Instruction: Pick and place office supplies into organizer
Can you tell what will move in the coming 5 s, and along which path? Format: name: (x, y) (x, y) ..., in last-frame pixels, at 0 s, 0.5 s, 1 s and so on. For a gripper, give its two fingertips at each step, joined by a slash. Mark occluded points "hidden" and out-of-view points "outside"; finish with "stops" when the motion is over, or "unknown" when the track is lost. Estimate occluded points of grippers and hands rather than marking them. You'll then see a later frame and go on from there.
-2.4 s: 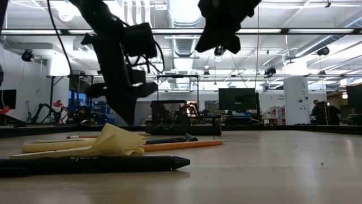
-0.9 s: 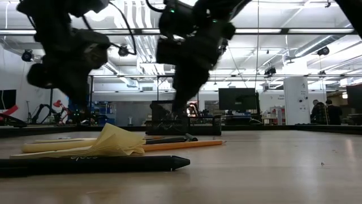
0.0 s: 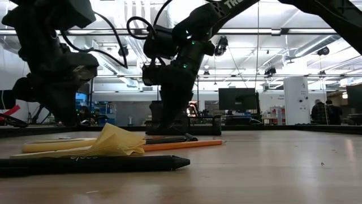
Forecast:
orange pencil: (115, 137) (115, 137) (116, 136) (117, 131) (116, 132) (116, 132) (116, 132) (117, 131) (121, 120) (129, 84) (142, 67)
robot's left gripper: (72, 124)/(72, 124) (72, 124)/(72, 124) (72, 124)/(72, 124) (81, 114)/(81, 114) (89, 93)/(90, 89) (78, 118)/(74, 118) (77, 128)/(71, 130) (76, 133)/(75, 133) (76, 122)/(75, 122) (95, 57)/(95, 57) (127, 51)/(127, 51)
robot's right gripper: (162, 130)/(162, 130) (158, 131)/(158, 131) (156, 135)/(156, 135) (159, 139)/(159, 139) (158, 139)/(158, 139) (158, 139)/(158, 139) (158, 139)/(158, 139) (158, 139)/(158, 139) (172, 136)/(172, 136) (191, 87)/(191, 87) (231, 66)/(232, 66)

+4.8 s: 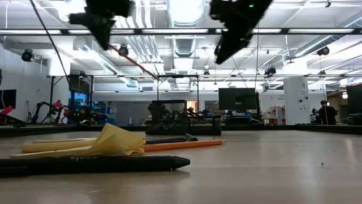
orange pencil: (134, 62) (154, 74) (163, 84) (165, 93) (166, 100) (165, 105) (165, 109) stops
yellow sticky note pad: (90, 144) (90, 144) (90, 144) (90, 144) (90, 144) (90, 144) (90, 144) (90, 144) (90, 144) (87, 147) (57, 163)
black pen with white logo: (92, 165) (92, 165) (92, 165) (92, 165) (92, 165) (92, 165) (92, 165) (92, 165) (92, 165) (92, 165) (40, 201)
robot's left gripper: (109, 49)/(108, 49) (143, 55)/(143, 55) (138, 66)/(138, 66) (142, 80)/(141, 80) (151, 79)/(148, 81) (150, 55)/(146, 58) (107, 56)/(105, 55) (119, 67)/(119, 66) (115, 118)/(115, 118) (87, 146)/(87, 145) (24, 141)/(23, 139)
robot's right gripper: (216, 65)/(216, 65) (237, 64)/(237, 64) (233, 59)/(233, 59) (234, 62)/(234, 62) (233, 65)/(233, 65) (229, 72)/(229, 74) (232, 97)/(231, 97) (233, 124)/(233, 124) (230, 122)/(230, 122) (226, 129)/(226, 129) (218, 126)/(218, 126)

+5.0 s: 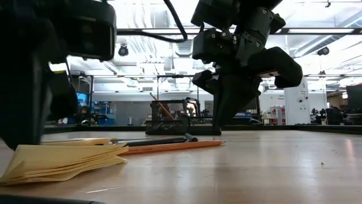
orange pencil: (163, 147) (163, 147) (163, 148) (164, 149) (164, 149) (164, 149) (164, 144) (164, 139) (164, 138) (163, 137) (159, 133)
robot's left gripper: (24, 141)/(23, 139) (48, 114)/(47, 112) (66, 119)/(66, 117) (68, 101)/(68, 100) (69, 111)/(68, 110) (72, 115)/(72, 114) (79, 115)/(79, 115) (83, 115)/(83, 115) (100, 108)/(97, 103) (96, 134)/(90, 129) (97, 130)/(95, 128)
robot's right gripper: (218, 126)/(218, 126) (214, 127)/(214, 127) (208, 135)/(208, 135) (211, 132)/(211, 132) (235, 130)/(235, 130) (233, 133)/(233, 133) (231, 142)/(231, 142) (237, 149)/(237, 149) stops

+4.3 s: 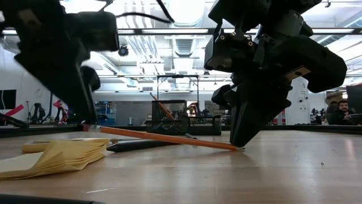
orange pencil: (164, 138) (161, 135) (157, 131) (155, 115) (154, 91) (157, 82) (167, 97) (167, 102) (165, 104) stops
robot's left gripper: (93, 121)/(87, 114) (98, 132)/(93, 130) (97, 128)/(96, 127) (116, 74)/(116, 74) (123, 43)/(123, 44) (144, 65)/(144, 65) (158, 82)/(156, 82) (154, 73)/(150, 76) (137, 63)/(135, 61) (114, 64)/(114, 63) (106, 79)/(106, 79)
robot's right gripper: (237, 150)/(237, 150) (236, 150)/(236, 150) (240, 150)/(239, 150) (235, 106)/(235, 106) (230, 83)/(230, 83) (230, 85)/(230, 85) (230, 85)/(230, 85) (235, 92)/(235, 92) (222, 96)/(222, 96) (179, 115)/(179, 115) (183, 135)/(183, 135)

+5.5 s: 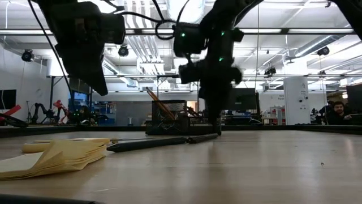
black click pen: (203, 138) (203, 138) (208, 138) (213, 138) (219, 138) (220, 139) (231, 139) (243, 140) stops
robot's left gripper: (106, 92)/(106, 92) (113, 90)/(113, 90) (119, 86)/(119, 86) (121, 84)/(121, 84) (122, 84)/(122, 84) (123, 84)/(123, 84) (123, 84)/(123, 84) (123, 84)/(123, 84) (124, 84)/(124, 84) (153, 72)/(153, 72) (161, 75)/(161, 75)
robot's right gripper: (211, 127)/(211, 127) (210, 127)/(210, 127) (224, 139)/(224, 139) (203, 120)/(203, 120) (193, 127)/(193, 127) (202, 139)/(202, 139) (251, 139)/(251, 139) (252, 141)/(252, 141) (271, 119)/(271, 119) (283, 128)/(283, 128) (277, 136)/(277, 136)

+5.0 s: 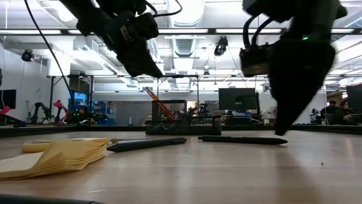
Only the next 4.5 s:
black click pen: (243, 140) (243, 140) (243, 140) (234, 141) (232, 139) (226, 140) (221, 139) (219, 139) (222, 137) (223, 140)
robot's left gripper: (161, 75)/(161, 75) (161, 77)/(161, 77) (161, 79)/(161, 79) (161, 79)/(161, 79) (159, 103)/(159, 103) (177, 103)/(177, 103) (188, 118)/(187, 118) stops
robot's right gripper: (280, 136)/(280, 136) (285, 136)/(284, 137) (283, 139)/(282, 139) (280, 147)/(280, 147) (280, 149)/(280, 149) (273, 149)/(273, 149) (268, 152)/(268, 152) (265, 149)/(265, 149) (268, 137)/(268, 137) (267, 138)/(267, 137)

